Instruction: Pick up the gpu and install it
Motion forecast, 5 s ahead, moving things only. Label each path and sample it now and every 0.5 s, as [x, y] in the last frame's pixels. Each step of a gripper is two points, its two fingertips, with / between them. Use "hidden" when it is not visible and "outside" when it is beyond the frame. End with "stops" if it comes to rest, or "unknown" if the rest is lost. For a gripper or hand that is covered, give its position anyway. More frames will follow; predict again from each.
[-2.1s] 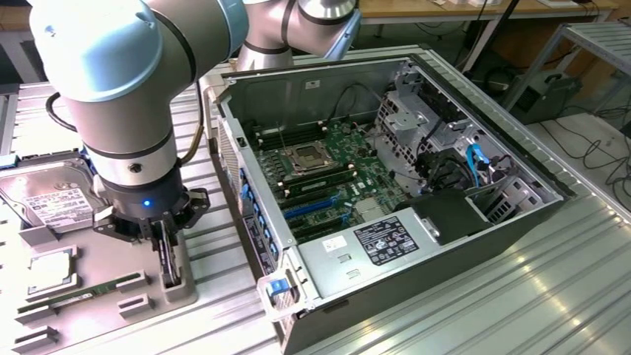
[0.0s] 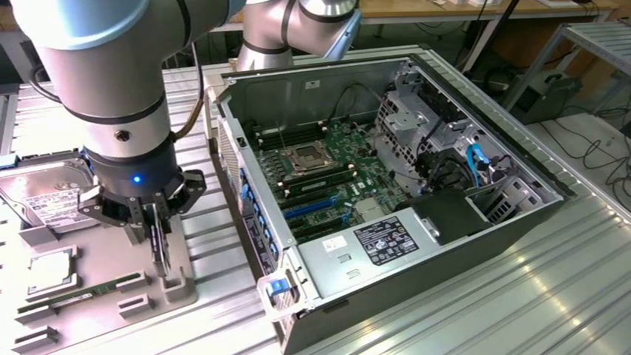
graphics card: [159, 239] [157, 234] [155, 229] [153, 225] [152, 223] [151, 221] [150, 219] [149, 216] [147, 213] [145, 209] [144, 207]
gripper: [166, 227]/[151, 231] [164, 223]/[149, 226] [162, 219]/[147, 222] [161, 215]/[146, 218] [161, 214]/[145, 217] [160, 213]/[145, 217] [159, 210]/[144, 213] [158, 207]/[142, 210] [157, 203]/[140, 206] [155, 199]/[139, 203] [155, 198]/[138, 201]

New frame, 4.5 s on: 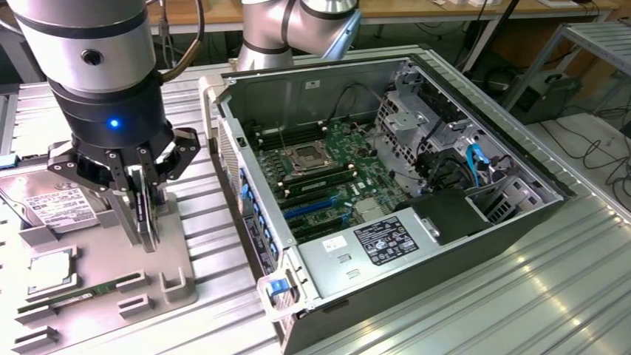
graphics card: [145, 209] [144, 207] [143, 204] [141, 199] [139, 194] [126, 160] [114, 126] [125, 117] [128, 117] stops
gripper: [155, 199]/[139, 203] [155, 198]/[138, 201] [154, 196]/[137, 199] [153, 192]/[136, 195] [150, 186]/[133, 189] [141, 160]/[121, 163] [125, 116]/[102, 118] [136, 114]/[113, 117] [140, 114]/[118, 116] [143, 114]/[121, 116] [145, 113]/[123, 116]

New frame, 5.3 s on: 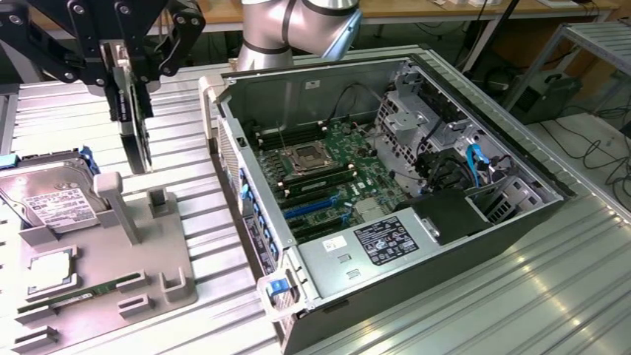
graphics card: [134, 116] [137, 116] [140, 116] [144, 116] [148, 115] [152, 115] [157, 114] [162, 114] [167, 113] [172, 112] [176, 111]
gripper: [146, 113]/[124, 116] [148, 113]/[126, 116] [151, 113]/[129, 115] [155, 112]/[134, 115] [159, 112]/[138, 114] [164, 111]/[143, 113] [167, 111]/[146, 113] [174, 111]/[154, 113] [177, 110]/[157, 113] [180, 110]/[160, 112] [185, 109]/[165, 112]

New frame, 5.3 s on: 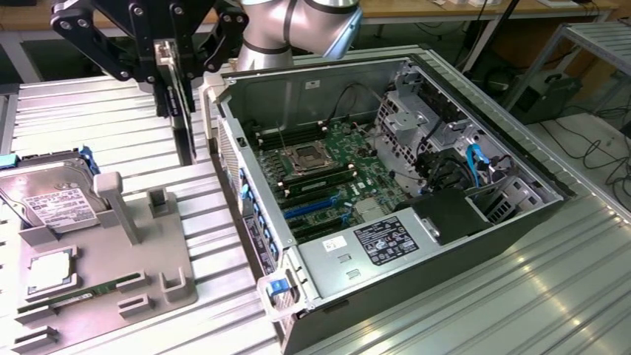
graphics card: [179, 110] [187, 110] [193, 109] [199, 108] [206, 108] [211, 107] [215, 106] [220, 105] [225, 104] [231, 104] [236, 103]
gripper: [188, 109]/[168, 111] [196, 108]/[177, 110] [201, 107]/[182, 109] [206, 106]/[188, 109] [212, 105]/[193, 108] [216, 105]/[198, 107] [220, 104]/[202, 107] [224, 103]/[206, 106] [229, 103]/[211, 105] [234, 102]/[217, 104] [239, 101]/[221, 104]

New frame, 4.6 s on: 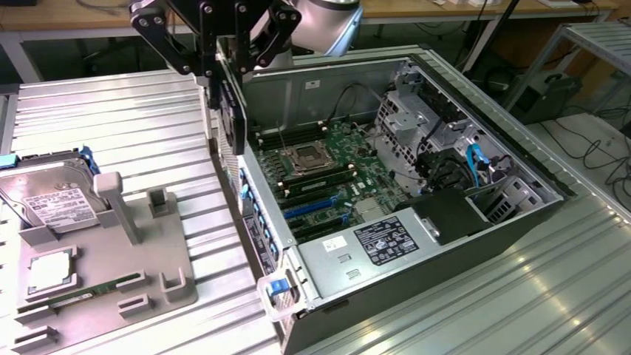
graphics card: [232, 104] [237, 103] [242, 102] [247, 102] [253, 101] [258, 101] [264, 100] [269, 100] [275, 99] [281, 98] [288, 98]
gripper: [235, 102]/[218, 104] [239, 101]/[222, 104] [244, 101]/[227, 103] [250, 100]/[233, 102] [254, 99]/[238, 101] [260, 98]/[243, 101] [265, 98]/[249, 100] [269, 98]/[253, 100] [273, 97]/[257, 100] [279, 96]/[264, 99] [286, 96]/[270, 98]

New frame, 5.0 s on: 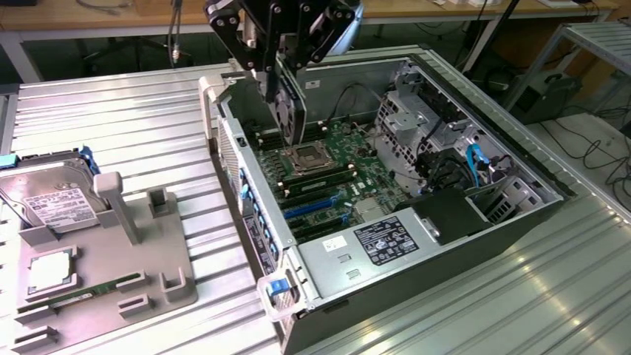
graphics card: [288, 98] [296, 97] [305, 96] [314, 95] [322, 95] [330, 94] [337, 93] [344, 92] [351, 91] [358, 90] [365, 90]
gripper: [286, 96]/[270, 98] [294, 94]/[279, 97] [303, 93]/[289, 95] [311, 92]/[297, 94] [319, 91]/[305, 93] [325, 90]/[311, 92] [331, 89]/[317, 91] [339, 88]/[325, 90] [345, 87]/[332, 89] [352, 86]/[338, 88] [359, 85]/[346, 87]

